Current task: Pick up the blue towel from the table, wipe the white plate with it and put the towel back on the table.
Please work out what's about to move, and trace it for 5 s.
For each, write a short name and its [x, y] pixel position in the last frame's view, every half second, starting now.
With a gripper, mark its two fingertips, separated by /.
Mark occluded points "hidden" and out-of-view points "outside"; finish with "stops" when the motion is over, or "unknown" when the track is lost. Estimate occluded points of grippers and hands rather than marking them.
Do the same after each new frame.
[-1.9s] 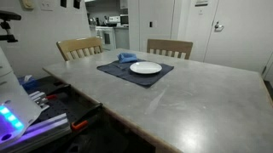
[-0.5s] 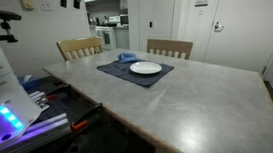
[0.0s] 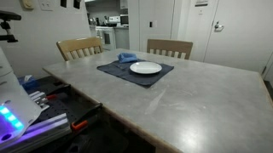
gripper: [78, 7]/[65, 6] [78, 7]/[65, 6] [78, 7]/[65, 6] [78, 7]/[65, 6] [80, 8]/[66, 6] [99, 15]/[84, 15] [113, 24]/[99, 23] [113, 24]/[100, 23] [115, 28]/[104, 27] [117, 33]/[111, 31] [118, 40]/[116, 38]

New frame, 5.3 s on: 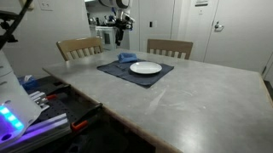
blue towel: [127, 58] [127, 58] [127, 58] [127, 58] [127, 58] [127, 58] [129, 56] [138, 53] [140, 54] [141, 56] [141, 58]
gripper: [119, 45]/[116, 43] [119, 46]/[117, 44] [122, 49]/[119, 48] [125, 55]/[122, 52] [126, 58]/[124, 56] [125, 58]/[125, 57] [127, 55]/[127, 55] [136, 52]/[136, 51] [143, 53]/[143, 53] [138, 56]/[139, 56] [136, 58]/[137, 58]

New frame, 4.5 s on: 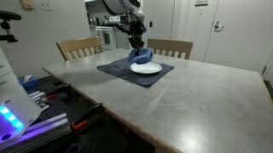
blue towel: [141, 56] [141, 59] [142, 61] [142, 63] [141, 65] [141, 65] [141, 66] [141, 66] [143, 67] [147, 66] [152, 67]
gripper: [138, 56]/[139, 56] [136, 58]/[137, 58] [139, 60]/[140, 60] [140, 63]/[141, 63] [138, 64]/[139, 64] [138, 65]/[139, 64] [137, 69]/[138, 68] [138, 68]/[139, 68] [141, 67]/[142, 66] [146, 66]/[147, 66] [150, 66]/[152, 66]

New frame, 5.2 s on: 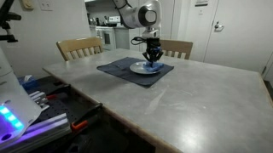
blue towel: [154, 67] [150, 68] [143, 68] [140, 67] [142, 65] [148, 66] [154, 66] [151, 68] [145, 67] [142, 66] [146, 65]
gripper: [152, 67]/[153, 67] [149, 69]/[151, 69] [141, 69]/[142, 69] [137, 68]/[138, 68] [141, 66]/[142, 66] [147, 66]/[148, 66] [153, 67]/[155, 67] [150, 69]/[152, 69] [143, 68]/[145, 68] [140, 66]/[141, 67] [145, 65]/[146, 65]

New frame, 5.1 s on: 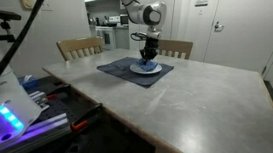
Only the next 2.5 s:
blue towel: [146, 65] [149, 63] [142, 56] [131, 56] [128, 58] [128, 57]
gripper: [145, 65]/[146, 65] [147, 62]/[149, 62] [141, 54]/[141, 54] [129, 54]/[130, 54] [126, 58]/[127, 58] [126, 54]/[129, 52]

